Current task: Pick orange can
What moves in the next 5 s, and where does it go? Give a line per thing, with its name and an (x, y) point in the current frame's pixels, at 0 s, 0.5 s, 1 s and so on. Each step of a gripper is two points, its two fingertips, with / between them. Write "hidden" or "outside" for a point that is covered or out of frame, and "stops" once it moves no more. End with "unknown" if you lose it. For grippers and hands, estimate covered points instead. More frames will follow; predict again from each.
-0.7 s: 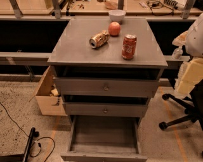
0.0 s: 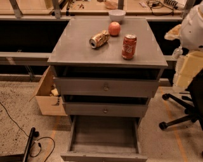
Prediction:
robot gripper: (165, 37)/(176, 91) (153, 31)/(172, 81) (141, 24)/(168, 72) (140, 22)/(167, 70) (133, 18)/(161, 63) (123, 12)/(151, 55) (114, 6)/(142, 46) (98, 3)/(125, 38) (90, 4)/(117, 36) (84, 8)/(112, 37) (78, 15)/(108, 41)

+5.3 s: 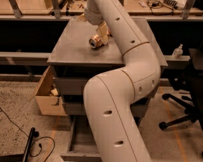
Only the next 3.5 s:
orange can: (100, 39) (100, 39) (100, 39) (99, 39) (97, 39) (95, 38) (94, 37) (91, 33)
robot gripper: (76, 20)/(106, 44) (80, 23)/(106, 44) (83, 27)/(106, 45) (84, 35)/(102, 46) (85, 41)/(98, 47) (84, 42)/(96, 48) (82, 39)/(94, 46) (79, 30)/(91, 41)

